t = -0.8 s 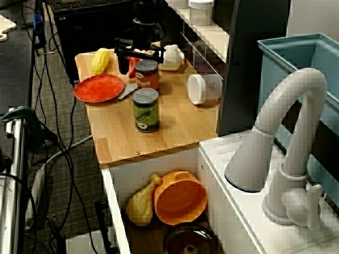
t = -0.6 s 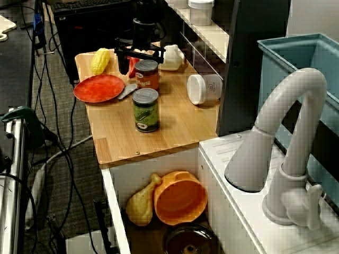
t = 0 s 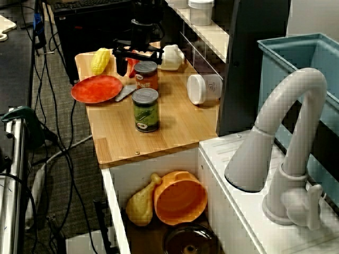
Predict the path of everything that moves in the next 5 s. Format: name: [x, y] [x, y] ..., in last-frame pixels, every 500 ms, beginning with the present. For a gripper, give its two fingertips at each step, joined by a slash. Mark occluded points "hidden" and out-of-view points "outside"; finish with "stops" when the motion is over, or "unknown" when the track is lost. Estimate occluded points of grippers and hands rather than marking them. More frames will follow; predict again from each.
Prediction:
toy knife with blue handle: [131, 89] [125, 93] [124, 94] [124, 94] [124, 94] [124, 94] [124, 94] [124, 94] [125, 94] [126, 94] [132, 94]
black robot gripper: [122, 75]/[151, 77] [115, 75]/[145, 79] [117, 72]/[145, 73] [120, 71]/[148, 71] [117, 78]/[146, 79] [114, 83]/[144, 84] [114, 83]/[144, 84] [115, 82]/[145, 83] [119, 84]/[148, 85] [126, 86]/[147, 87] [131, 86]/[142, 87]

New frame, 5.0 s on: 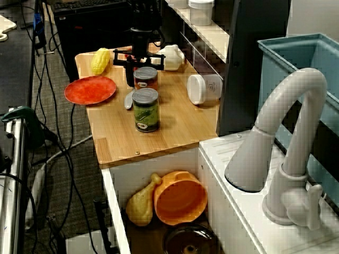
toy knife with blue handle: [132, 94] [130, 93] [125, 93] stops
black robot gripper: [131, 86]/[142, 87] [129, 85]/[140, 85] [124, 80]/[134, 80] [120, 75]/[129, 75] [117, 68]/[130, 69] [108, 63]/[132, 63] [109, 61]/[135, 59] [113, 58]/[139, 55] [116, 56]/[142, 52] [118, 54]/[144, 51] [120, 53]/[145, 50]

